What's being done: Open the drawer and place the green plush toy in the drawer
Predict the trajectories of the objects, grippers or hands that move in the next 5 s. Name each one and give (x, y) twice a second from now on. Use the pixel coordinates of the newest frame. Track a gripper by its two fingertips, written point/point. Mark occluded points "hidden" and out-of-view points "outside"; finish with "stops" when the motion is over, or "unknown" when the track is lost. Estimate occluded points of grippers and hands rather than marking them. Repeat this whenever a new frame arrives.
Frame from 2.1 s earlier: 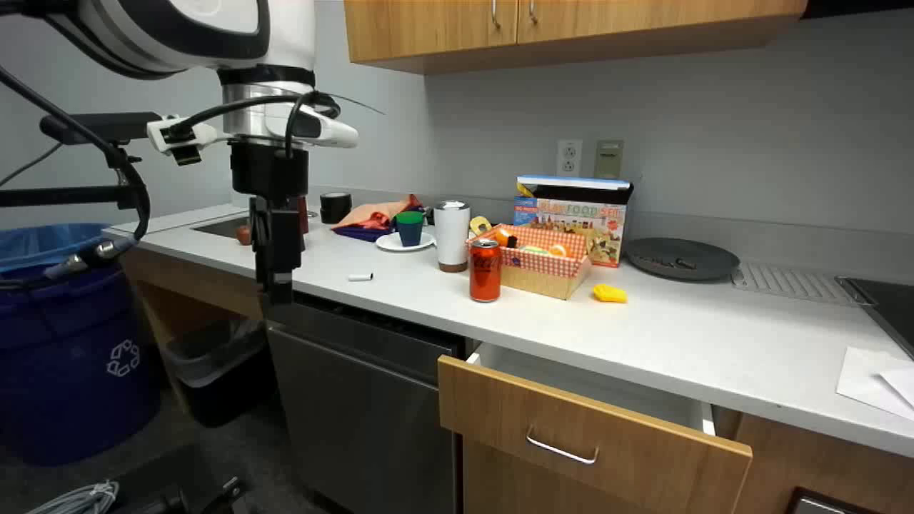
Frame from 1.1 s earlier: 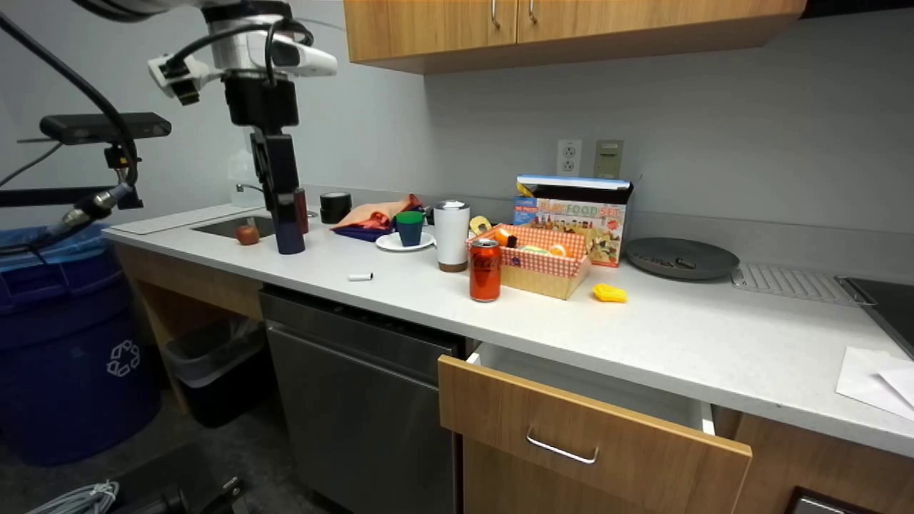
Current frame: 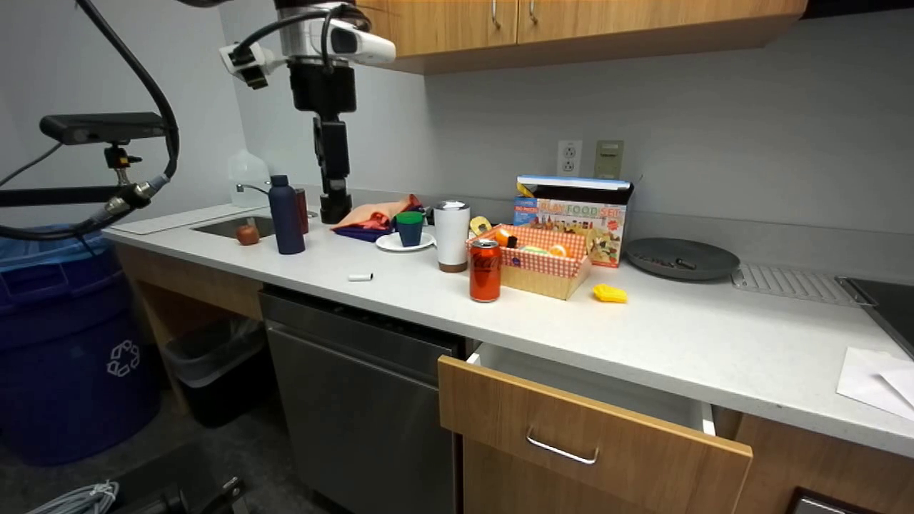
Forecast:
wooden drawer with white interior: (588, 424) (588, 424) (588, 424) (588, 424) (588, 424) (588, 424) (588, 424) (583, 431) (565, 449) (550, 461) (544, 465)
gripper: (340, 205)/(333, 192) (421, 281)/(419, 251) (435, 294)/(433, 262) (476, 325)/(475, 290) (533, 381)/(531, 341) (564, 418)/(564, 378) (573, 444)/(577, 404) (566, 458)/(575, 417) (509, 508)/(535, 460) outside/(505, 482) (557, 380)/(574, 332)

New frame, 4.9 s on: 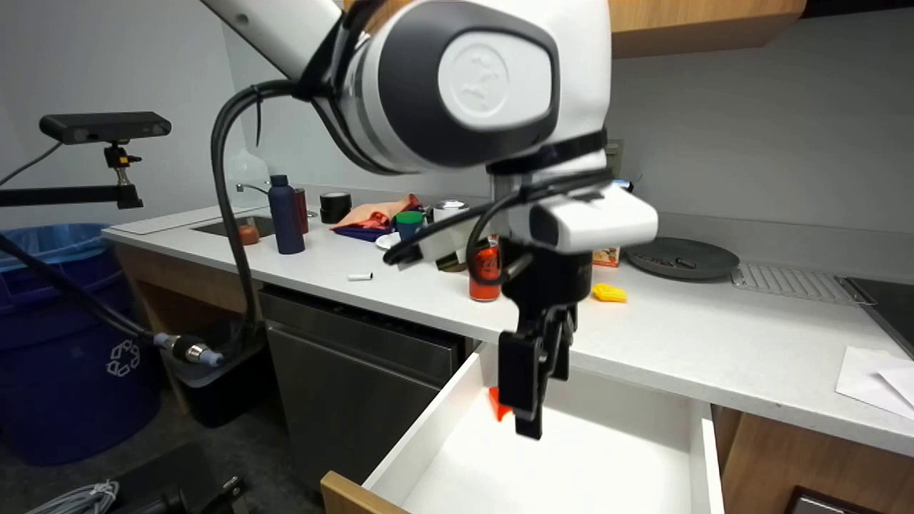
gripper: (532, 435)/(558, 381) (594, 277)/(597, 239) (604, 267)/(605, 231) (619, 247)/(604, 215) (598, 216)/(569, 190) (565, 231)/(534, 208) (565, 229)/(532, 207) (559, 213)/(522, 198) (545, 235)/(508, 222) (559, 255)/(522, 246) (564, 259)/(527, 251)

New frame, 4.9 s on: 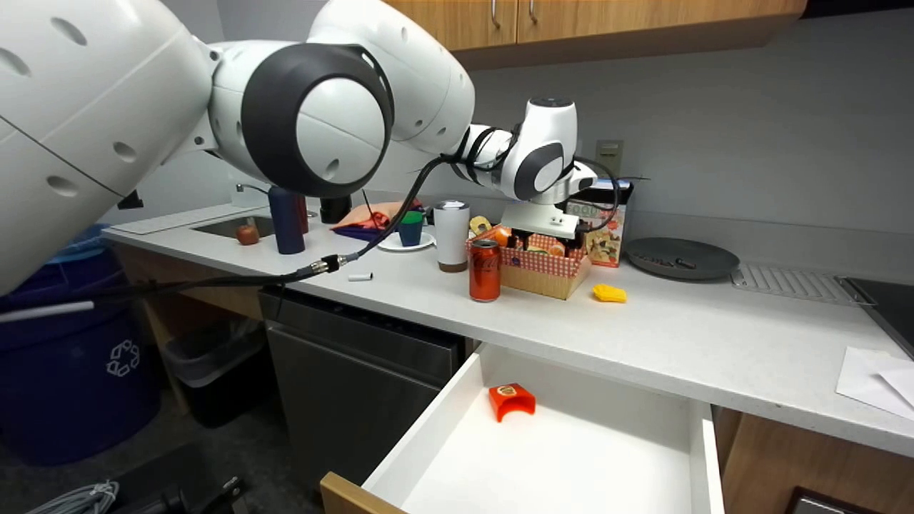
green plush toy: (534, 257) (535, 257) (540, 259) (543, 260) (543, 257) (544, 236) (545, 226) (541, 251) (517, 344) (496, 433) (508, 478)
gripper: (566, 257)/(529, 250) (557, 260)/(520, 252) (569, 255)/(543, 250) (570, 264)/(532, 254) (558, 274)/(529, 264) (554, 252)/(542, 248) (551, 204)/(542, 202) (556, 252)/(547, 247) (531, 351)/(524, 342) (512, 434)/(491, 396) (541, 449)/(508, 396)

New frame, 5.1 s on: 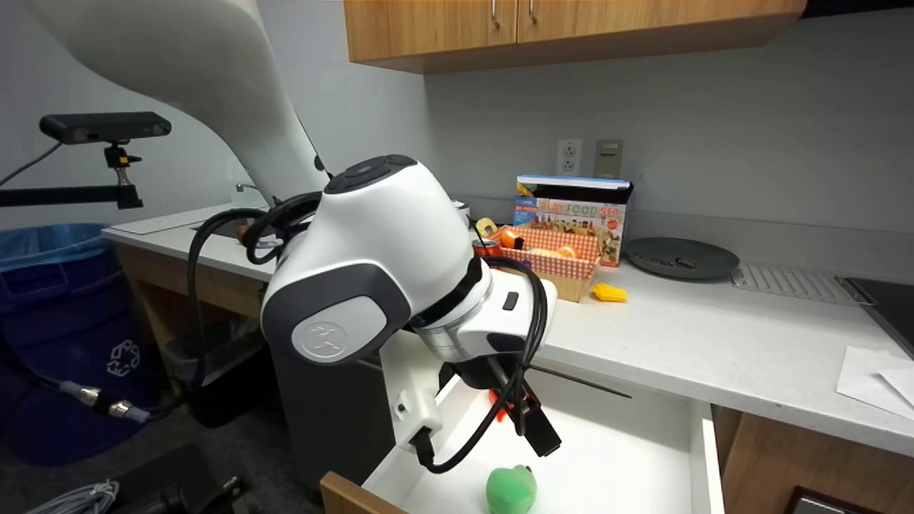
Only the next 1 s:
gripper: (548, 445)/(513, 392) (540, 418)/(508, 370) (540, 417)/(508, 369)

